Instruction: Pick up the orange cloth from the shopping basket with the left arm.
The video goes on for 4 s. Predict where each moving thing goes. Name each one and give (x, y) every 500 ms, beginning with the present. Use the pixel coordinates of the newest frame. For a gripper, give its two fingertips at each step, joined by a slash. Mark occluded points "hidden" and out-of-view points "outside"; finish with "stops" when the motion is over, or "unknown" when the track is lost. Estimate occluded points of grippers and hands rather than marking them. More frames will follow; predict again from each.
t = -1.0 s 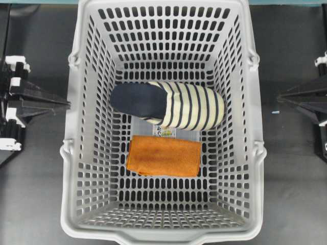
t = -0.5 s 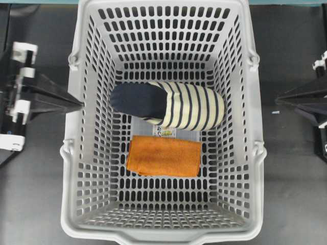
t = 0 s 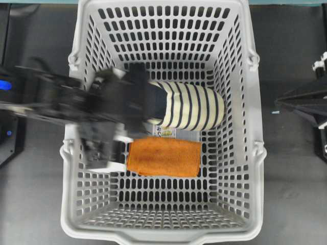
orange cloth: (164, 156) (164, 156) (164, 157) (164, 157) (170, 138) (176, 102) (174, 101) (167, 109) (162, 115)
robot's left gripper: (156, 131)/(156, 135) (174, 134)/(172, 152) (179, 136)/(174, 174) (170, 146)/(166, 169) (182, 128)/(181, 139) (174, 91)/(173, 105) (170, 89)/(170, 102) (171, 96)/(171, 108) (168, 104)/(168, 116)
robot's right gripper: (291, 107)/(290, 99) (297, 106)/(296, 98) (297, 107)/(296, 99) (296, 108)/(295, 100) (298, 107)/(297, 99) (302, 107)/(301, 99) (302, 107)/(301, 99) (305, 106)/(304, 98) (305, 106)/(304, 98)

